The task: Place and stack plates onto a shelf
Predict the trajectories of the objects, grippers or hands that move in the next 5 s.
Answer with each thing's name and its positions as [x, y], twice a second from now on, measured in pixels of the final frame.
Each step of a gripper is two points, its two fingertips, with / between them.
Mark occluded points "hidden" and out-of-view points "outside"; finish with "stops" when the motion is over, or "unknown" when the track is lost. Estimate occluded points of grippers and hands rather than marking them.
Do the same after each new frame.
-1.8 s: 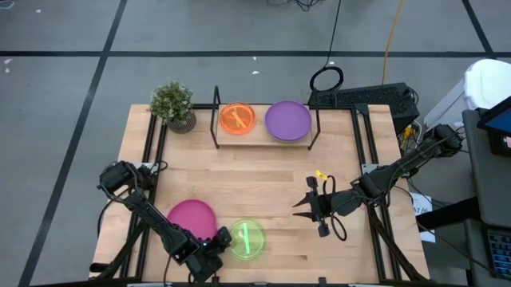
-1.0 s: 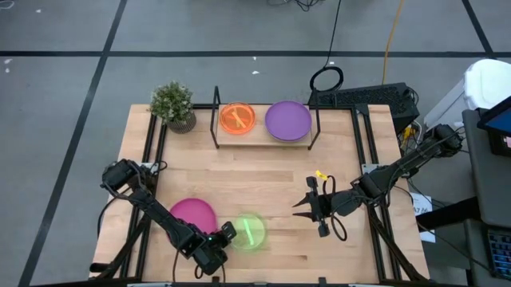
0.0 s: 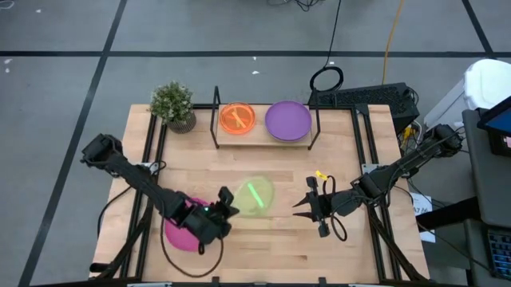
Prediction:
translucent green plate: [254, 196] [260, 163] [260, 133] [254, 126] [247, 119] [243, 113] [239, 112] stops
robot's left gripper: [239, 210]/[239, 211] [247, 178]/[247, 178] [251, 151]/[251, 151] [241, 130]/[241, 130] [236, 127]/[236, 127] [240, 127]/[240, 127] [237, 126]/[237, 126] [236, 124]/[237, 129] [231, 144]/[232, 149] [214, 183]/[214, 189] [243, 132]/[245, 138]
robot's right gripper: [293, 213]/[292, 208] [293, 213]/[292, 208] [292, 211]/[291, 205] [292, 211]/[291, 205] [292, 210]/[291, 205] [292, 211]/[291, 205] [292, 211]/[291, 205] [292, 211]/[291, 205] [292, 211]/[291, 205] [292, 211]/[291, 205] [288, 204]/[288, 198]

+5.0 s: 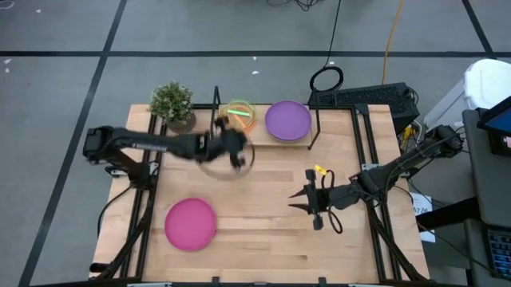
robot's left gripper: [243, 132]/[245, 138] [244, 116]/[246, 121] [241, 119]/[244, 123] [239, 123]/[242, 127] [239, 127]/[242, 130] [240, 127]/[243, 131] [223, 174]/[224, 179] [198, 229]/[196, 236] [190, 240]/[190, 247] [188, 246]/[187, 257] [188, 244]/[187, 254]

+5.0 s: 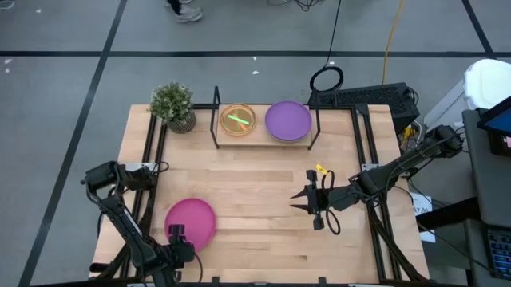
pink plate: [191, 224] [201, 220] [212, 217] [223, 216] [234, 216] [243, 216] [247, 217] [246, 208] [253, 206] [259, 181] [263, 147]
robot's left gripper: [188, 244]/[187, 254] [193, 244]/[193, 245] [200, 239]/[200, 240] [218, 231]/[218, 231] [222, 232]/[221, 232] [223, 235]/[223, 235] [228, 230]/[227, 232] [237, 221]/[234, 229] [243, 216]/[240, 229] [233, 204]/[236, 219] [222, 188]/[226, 204]
robot's right gripper: [290, 204]/[289, 199] [290, 204]/[289, 199] [290, 208]/[289, 202] [282, 225]/[280, 220] [269, 230]/[267, 226] [265, 231]/[263, 226] [267, 230]/[267, 230] [265, 228]/[265, 228] [270, 224]/[270, 224] [273, 203]/[273, 203] [275, 168]/[275, 168]

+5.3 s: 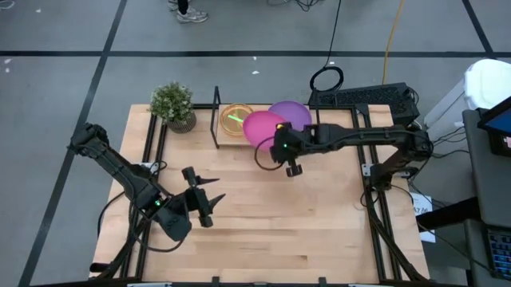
pink plate: [266, 131] [271, 123] [277, 120] [281, 124] [284, 123] [286, 119] stops
robot's left gripper: [220, 179]/[225, 194] [221, 179]/[226, 193] [221, 177]/[226, 192] [223, 175]/[228, 189] [224, 176]/[228, 190] [224, 176]/[229, 190] [224, 178]/[229, 193] [226, 183]/[229, 194] [237, 187]/[237, 187] [249, 185]/[249, 185] [233, 183]/[233, 183]
robot's right gripper: [276, 152]/[276, 152] [280, 139]/[280, 138] [284, 141]/[284, 140] [286, 144]/[286, 144] [288, 143]/[288, 143] [290, 138]/[290, 138] [290, 140]/[290, 136] [287, 152]/[288, 146] [301, 157]/[301, 157] [308, 162]/[308, 162] [309, 165]/[309, 165]

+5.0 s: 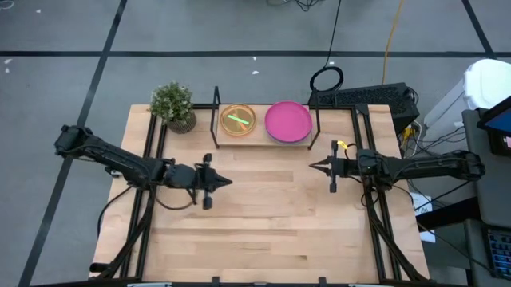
robot's left gripper: [233, 183]/[233, 183] [212, 177]/[212, 178] [204, 179]/[204, 179] stops
robot's right gripper: [309, 165]/[309, 165] [310, 165]/[310, 165] [310, 165]/[310, 165] [312, 164]/[312, 164] [318, 159]/[318, 159] [322, 157]/[322, 157] [319, 162]/[319, 162] [319, 169]/[319, 169] stops

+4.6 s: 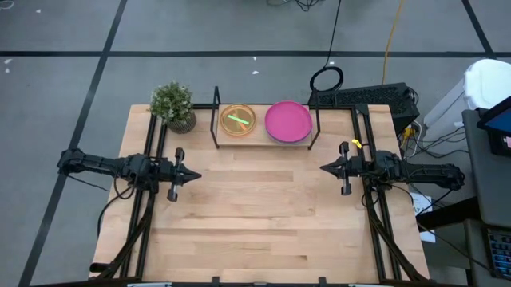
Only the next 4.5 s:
robot's left gripper: [201, 177]/[201, 177] [202, 177]/[202, 177] [203, 174]/[203, 174] [201, 167]/[201, 167] stops

